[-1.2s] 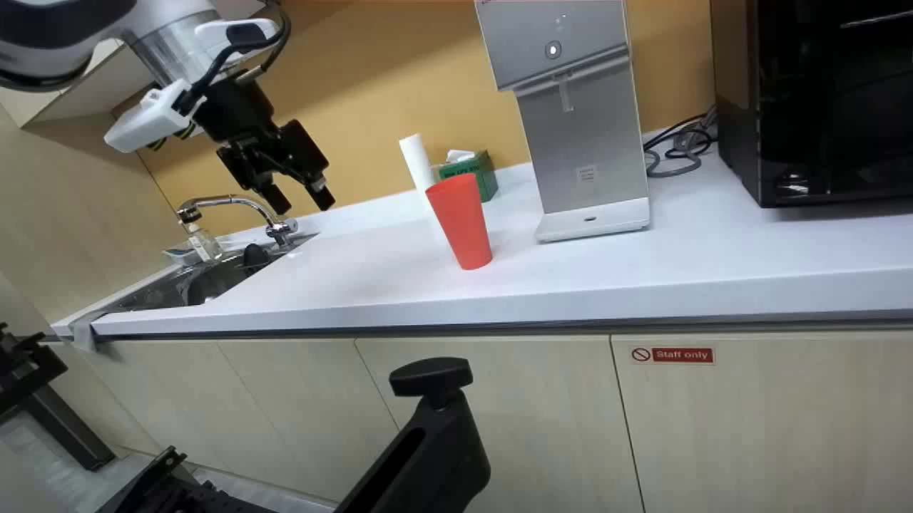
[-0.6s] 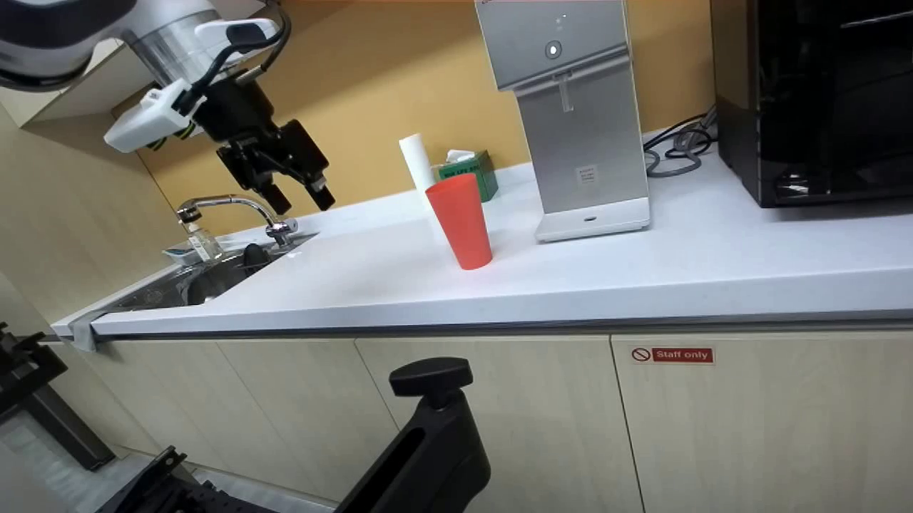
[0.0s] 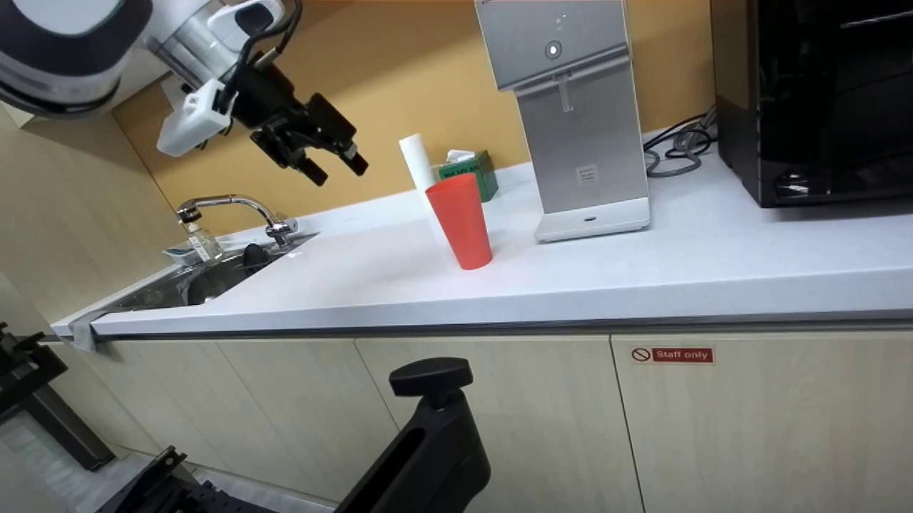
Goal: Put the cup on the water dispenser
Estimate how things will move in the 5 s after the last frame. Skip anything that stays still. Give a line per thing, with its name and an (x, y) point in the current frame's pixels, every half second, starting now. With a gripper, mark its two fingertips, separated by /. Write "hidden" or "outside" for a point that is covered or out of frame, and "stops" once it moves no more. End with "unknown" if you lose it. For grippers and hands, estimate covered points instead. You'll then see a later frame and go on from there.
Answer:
red plastic cup: (459, 219) (459, 219) (459, 219) (459, 219) (459, 219) (459, 219) (459, 219) (461, 219) (465, 215) (472, 204) (478, 192)
black robot gripper: (362, 170)/(322, 181) (413, 196)/(378, 205) (429, 214)/(394, 219) (438, 222)/(402, 222) (445, 222)/(408, 219) (447, 207)/(410, 205) (455, 200)/(417, 200) (466, 200)/(429, 201) (476, 199)/(441, 200) (482, 190)/(448, 192) (487, 182)/(456, 184)

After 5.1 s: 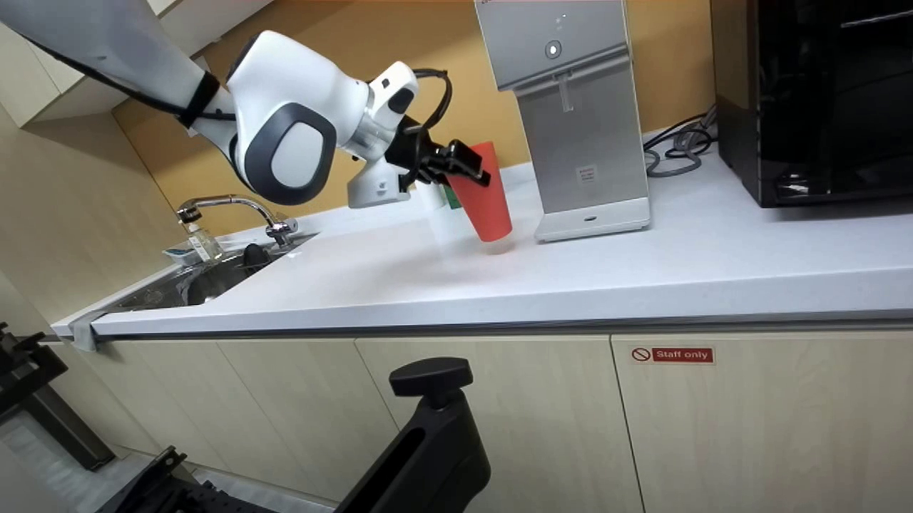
red plastic cup: (479, 191) (505, 183) (496, 201) (501, 196) (514, 174) (527, 175) (540, 176) (555, 177) (566, 175) stops
black robot gripper: (488, 181)/(456, 182) (512, 172)/(476, 176) (503, 191)/(469, 193) (509, 185)/(475, 188) (524, 161)/(490, 166) (537, 163)/(502, 167) (551, 166)/(515, 169) (568, 167)/(532, 170) (581, 166)/(545, 167) (585, 164)/(543, 168) (588, 164)/(538, 172)

